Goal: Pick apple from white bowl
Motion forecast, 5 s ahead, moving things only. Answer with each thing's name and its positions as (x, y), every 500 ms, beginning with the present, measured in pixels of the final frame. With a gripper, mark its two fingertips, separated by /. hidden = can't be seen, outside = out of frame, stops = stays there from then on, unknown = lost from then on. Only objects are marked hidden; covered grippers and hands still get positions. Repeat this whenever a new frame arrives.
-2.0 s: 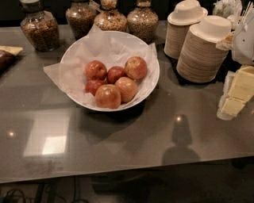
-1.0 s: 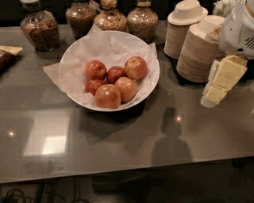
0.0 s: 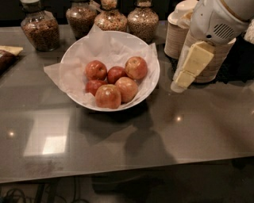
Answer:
robot gripper: (177, 89)/(178, 23) (161, 81)/(160, 15) (154, 78)/(153, 13) (131, 81)/(133, 24) (122, 81)/(124, 27) (114, 80)/(117, 27) (96, 79)/(99, 28) (90, 79)/(94, 32) (88, 82)/(95, 38) (86, 84)/(96, 43) (86, 83)/(97, 47)

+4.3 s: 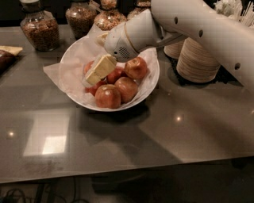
robot gripper: (87, 84)/(96, 42) (86, 83)/(96, 46) (86, 82)/(97, 49) (84, 81)/(98, 52) (82, 79)/(98, 53) (81, 80)/(98, 55) (81, 82)/(98, 57) (80, 83)/(98, 59) (81, 82)/(98, 60) (84, 80)/(97, 63) (85, 80)/(97, 64)

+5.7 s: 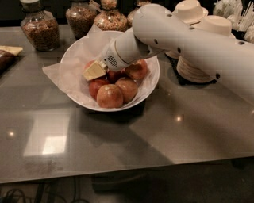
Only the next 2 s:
red apple: (95, 71) (94, 63) (97, 53) (108, 52) (122, 56)
small dark red apple: (117, 76) (111, 75) stops
red-yellow apple: (136, 69) (131, 68) stops
robot gripper: (85, 78)/(97, 62) (84, 69)/(96, 53) (88, 59)/(99, 41) (100, 59)/(109, 39) (117, 65)/(120, 40)

